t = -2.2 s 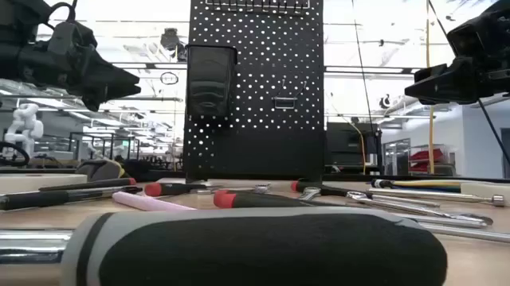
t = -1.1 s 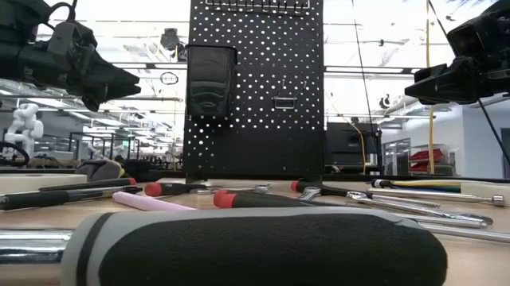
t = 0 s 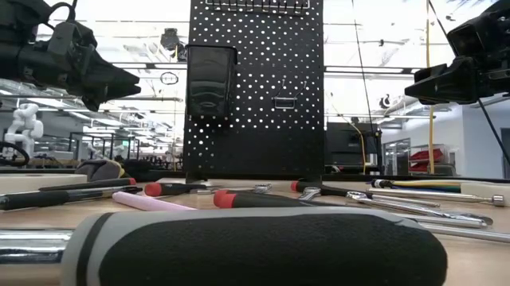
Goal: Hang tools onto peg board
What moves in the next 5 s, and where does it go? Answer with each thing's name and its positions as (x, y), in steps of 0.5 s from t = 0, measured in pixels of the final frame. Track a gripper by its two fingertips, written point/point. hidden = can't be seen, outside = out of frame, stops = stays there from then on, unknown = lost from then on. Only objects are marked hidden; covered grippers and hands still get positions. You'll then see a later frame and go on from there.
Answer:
robot's left gripper: (141, 92)/(139, 84) (141, 92)/(139, 84) (141, 91)/(141, 83) (143, 67)/(142, 54) (142, 30)/(139, 16) (155, 21)/(153, 11) (151, 13)/(146, 4) (149, 15)/(149, 15) (159, 24)/(159, 24) (164, 27)/(164, 27) (162, 32)/(162, 32)
robot's right gripper: (406, 91)/(405, 92) (406, 91)/(405, 92) (402, 87)/(402, 87) (388, 60)/(388, 60) (388, 43)/(387, 43) (363, 25)/(363, 25) (333, 10)/(333, 19) outside/(352, 14) (417, 57)/(412, 70) (421, 62)/(413, 74) (438, 131)/(442, 135)

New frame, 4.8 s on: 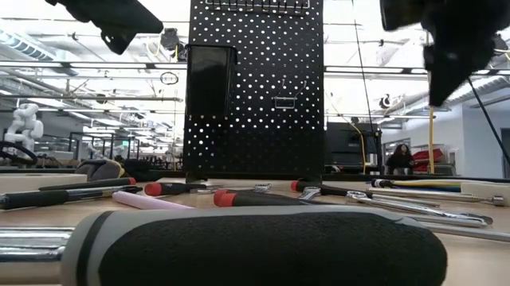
silver telescoping magnetic pickup tool: (437, 195) (437, 195) (437, 195) (437, 195) (437, 195) (437, 195) (437, 195) (437, 195) (437, 195) (424, 181) (403, 157)
robot's left gripper: (161, 27)/(161, 27) (163, 37)/(163, 37) (166, 17)/(166, 17) (176, 16)/(176, 16) (177, 24)/(177, 24) (151, 27)/(151, 27) (155, 42)/(155, 42) (158, 37)/(158, 37) (162, 55)/(161, 52) (166, 62)/(164, 56) (167, 51)/(164, 45)
robot's right gripper: (432, 102)/(433, 110) (426, 142)/(432, 145) (410, 142)/(415, 146) (413, 142)/(417, 145) (409, 137)/(410, 141) (406, 134)/(408, 139) (393, 134)/(397, 138) (399, 139)/(405, 143) (399, 142)/(405, 145) (404, 171)/(409, 173) (423, 215)/(426, 214)

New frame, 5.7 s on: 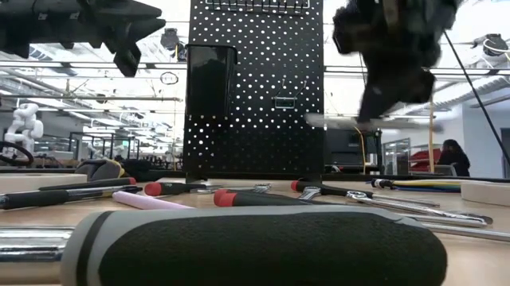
silver telescoping magnetic pickup tool: (374, 124) (333, 75) (295, 30) (273, 3) hidden hidden (219, 2) (226, 17) (231, 27) (232, 27) (246, 54)
robot's left gripper: (164, 22)/(160, 13) (179, 0)/outside outside (191, 5)/outside outside outside outside outside outside stops
robot's right gripper: (354, 119)/(354, 119) outside outside outside outside outside outside (235, 14)/(234, 13) (237, 27)/(236, 26) (234, 36)/(225, 28) (238, 41)/(228, 30)

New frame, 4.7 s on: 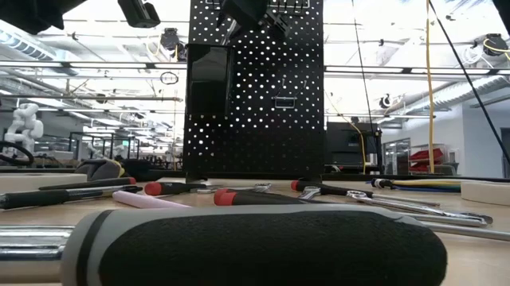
silver telescoping magnetic pickup tool: (233, 28) (254, 72) (276, 116) (294, 155) (299, 174) (301, 186) (301, 186) (301, 186) (301, 186) (303, 186) (309, 187)
black screwdriver with red cap: (364, 195) (364, 195) (364, 195) (364, 195) (364, 195) (364, 195) (364, 195) (364, 195) (364, 195) (368, 195) (380, 195)
robot's left gripper: outside outside outside outside outside outside (185, 1)/outside (185, 1)/outside (183, 3)/outside outside outside
robot's right gripper: (235, 38)/(224, 27) (239, 42)/(233, 30) (242, 35)/(240, 24) (253, 20)/(254, 11) (294, 14)/(293, 23) (309, 133)/(305, 132) (296, 162)/(292, 158) (289, 173)/(285, 167) (271, 175)/(270, 170) (285, 188)/(284, 185) (304, 191)/(309, 193)

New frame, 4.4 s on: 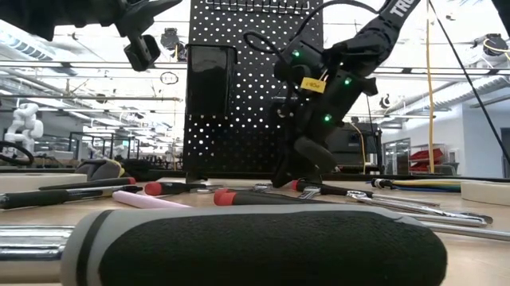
silver telescoping magnetic pickup tool: (301, 186) (307, 187) (309, 187) (308, 187) (306, 186) (279, 139) (244, 76) (216, 38) (205, 21) (215, 28) hidden
black screwdriver with red cap: (364, 195) (377, 195) (399, 195) (406, 195) stops
robot's left gripper: outside outside outside outside outside outside (166, 19)/(164, 6) (183, 17)/(182, 3) (213, 21)/(212, 7) (224, 8)/(224, 6) outside
robot's right gripper: (281, 188)/(280, 184) (297, 192)/(301, 192) (302, 134)/(309, 136) (316, 177)/(325, 177) (328, 200)/(332, 200) (311, 152)/(312, 152) (274, 79)/(273, 78) (236, 30)/(236, 29) (237, 34)/(237, 34) (243, 20)/(238, 13) outside

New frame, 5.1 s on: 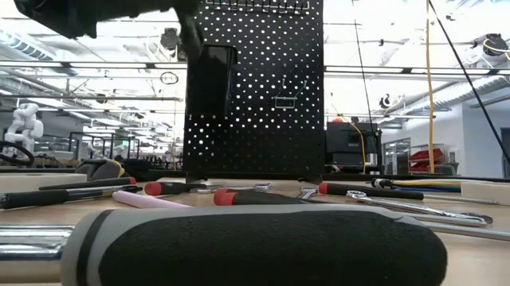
robot's left gripper: outside outside outside outside outside (170, 15)/outside (172, 20)/(169, 1) (169, 29)/(166, 11) (168, 27)/(164, 8) (160, 41)/(153, 22) (183, 73)/(179, 56)
robot's right gripper: outside outside outside outside outside outside outside (226, 28)/(234, 33) outside/(249, 8) outside (332, 66)/(338, 90)

